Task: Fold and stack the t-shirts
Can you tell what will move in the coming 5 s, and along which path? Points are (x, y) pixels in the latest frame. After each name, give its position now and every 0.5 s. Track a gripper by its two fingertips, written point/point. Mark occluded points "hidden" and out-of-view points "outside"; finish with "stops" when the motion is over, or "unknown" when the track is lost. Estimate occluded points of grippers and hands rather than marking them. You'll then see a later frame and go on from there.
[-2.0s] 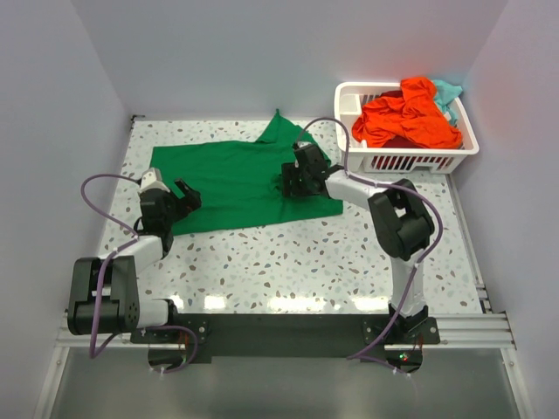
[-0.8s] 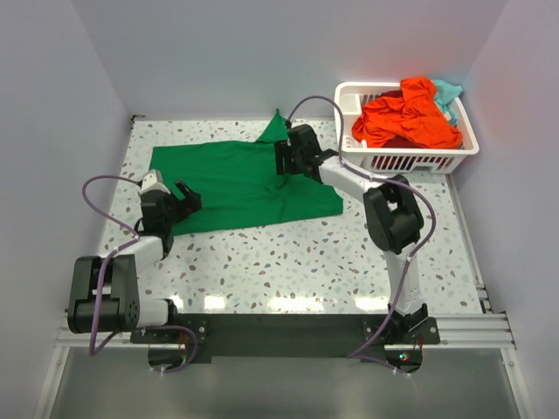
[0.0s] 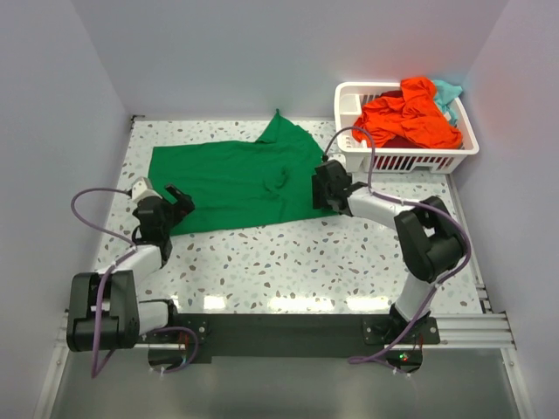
green t-shirt: (248, 182) (248, 182) (251, 184) (255, 191) (255, 191) (255, 191) (253, 199) (252, 214) (257, 219) (256, 221) (254, 226)
robot's left gripper: (167, 212)/(189, 197) (189, 207)/(213, 195) (187, 216)/(209, 201) (181, 223)/(201, 206) (191, 187)/(215, 176) (197, 202)/(221, 191) (193, 214)/(215, 200) (188, 229)/(210, 215) (185, 223)/(208, 209) (195, 222)/(219, 211) (192, 231)/(215, 219)
robot's right gripper: (320, 201)/(340, 200) (328, 204)/(345, 204) (338, 219)/(340, 219) (338, 235)/(350, 236) (304, 201)/(327, 199) (286, 208)/(306, 205) (286, 214)/(306, 211) (285, 230)/(306, 227) (293, 239)/(314, 234) (290, 236)/(311, 231) (288, 245)/(309, 240)

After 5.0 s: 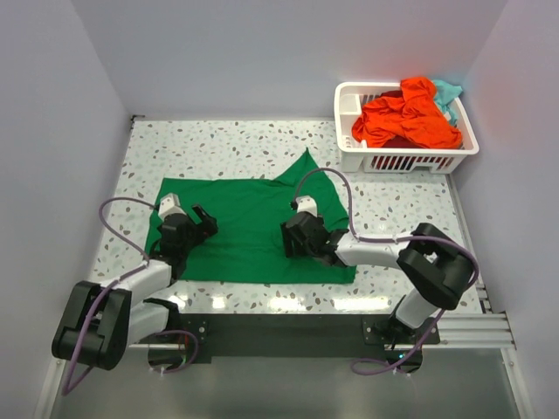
robot's left gripper: (192, 232)/(214, 220) (177, 200)/(201, 186) (150, 158)/(173, 148) (154, 177)/(171, 171) (157, 182)/(171, 177) (165, 180)/(170, 178) (168, 178)/(168, 178) stops
robot's right gripper: (287, 246)/(308, 241) (293, 234)/(317, 228) (294, 190)/(323, 186) (303, 188)/(330, 185) (300, 190)/(327, 186) (293, 190)/(319, 186) (285, 162)/(308, 159) (289, 160)/(309, 158) (294, 161)/(312, 161) (294, 161)/(313, 160) (299, 159)/(315, 158)

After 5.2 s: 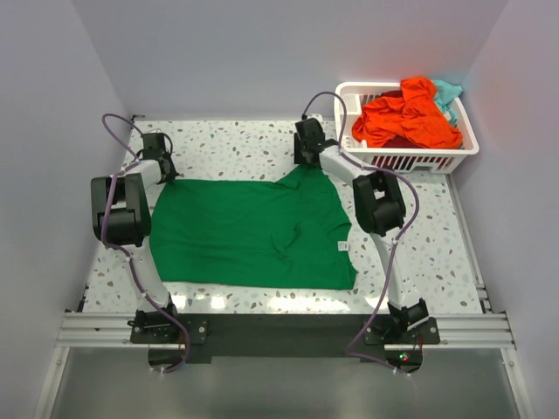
green t-shirt: (254, 230) (254, 230) (255, 225) (258, 206) (257, 209) (257, 215) (257, 222) stops
robot's left gripper: (169, 178)/(169, 178) (169, 178)/(169, 178) (168, 175)/(168, 175) (169, 158)/(169, 158) (164, 161)/(164, 161) (159, 181)/(159, 181) (156, 196)/(156, 196) (137, 203)/(162, 189) (164, 199)/(189, 189) stops
robot's right gripper: (301, 158)/(315, 158) (307, 157)/(308, 157) (306, 141)/(306, 141) (304, 121)/(304, 121) (315, 150)/(316, 150) (332, 172)/(333, 172) (337, 193)/(337, 193) (326, 210)/(347, 210) (320, 198)/(340, 199) (329, 198)/(344, 200) (338, 197)/(338, 197)

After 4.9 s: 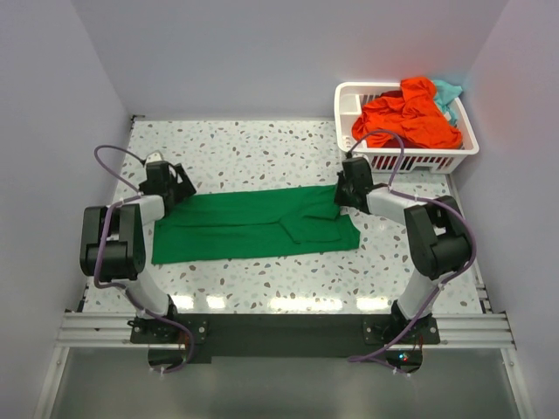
robot's left gripper: (167, 200)/(190, 188) (152, 190)/(176, 177) (148, 214)/(162, 207) (156, 222)/(162, 218) (159, 221)/(159, 221) (153, 220)/(153, 220) (147, 225)/(170, 212) (183, 207)/(209, 199) (191, 207)/(216, 199) stops
robot's right gripper: (337, 198)/(338, 198) (330, 192)/(345, 194) (325, 182)/(340, 184) (323, 183)/(338, 185) (323, 184)/(338, 186) (322, 185)/(337, 187) (317, 188)/(333, 189) (304, 217)/(320, 214) (291, 247)/(305, 243) (289, 241)/(302, 236) (299, 237)/(301, 236)

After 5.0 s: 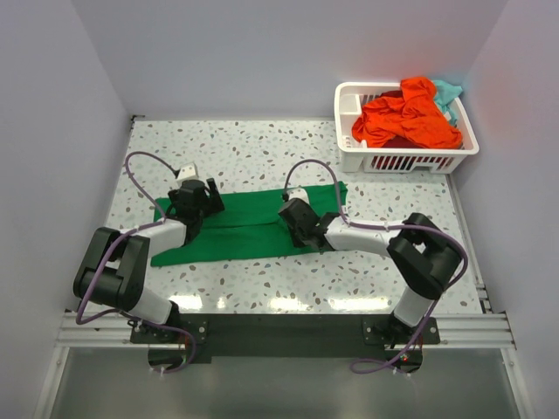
robot's left gripper: (193, 206)/(217, 199) (194, 206)/(219, 199) (195, 206)/(219, 199) (195, 207)/(220, 200) (195, 207)/(220, 200) (196, 207)/(220, 200) (196, 207)/(221, 200) (196, 207)/(221, 200) (196, 207)/(221, 200) (224, 192)/(250, 190) (262, 201)/(286, 205)
robot's right gripper: (298, 237)/(300, 236) (307, 231)/(316, 228) (278, 239)/(288, 233) (284, 238)/(294, 233) (290, 236)/(299, 232) (298, 235)/(299, 234) (296, 237)/(296, 237) (291, 240)/(291, 240) (285, 239)/(298, 234) (331, 229)/(342, 228) (333, 234)/(342, 234)

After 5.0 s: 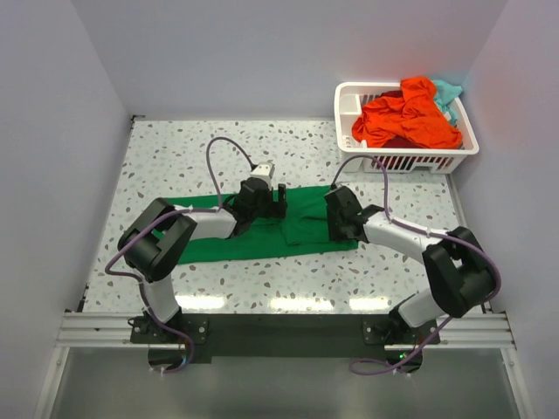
green t-shirt: (255, 225) (255, 225) (255, 225) (255, 225) (255, 225) (255, 225) (248, 224) (240, 223) (240, 224) (244, 222) (259, 214)
robot's left gripper: (262, 202)/(286, 205) (264, 202)/(287, 205) (263, 202)/(287, 205) (263, 202)/(287, 205) (261, 202)/(285, 205) (237, 208)/(263, 208) (222, 214)/(247, 211) (220, 212)/(246, 208) (209, 225)/(235, 220) (211, 229)/(238, 224) (252, 232)/(277, 232)
robot's right gripper: (333, 235)/(342, 234) (335, 235)/(336, 235) (338, 238)/(338, 238) (337, 245)/(338, 245) (331, 228)/(342, 229) (309, 207)/(319, 206) (291, 190)/(301, 189) (277, 166)/(287, 164) (280, 182)/(291, 180) (281, 192)/(291, 190) (284, 171)/(294, 170)

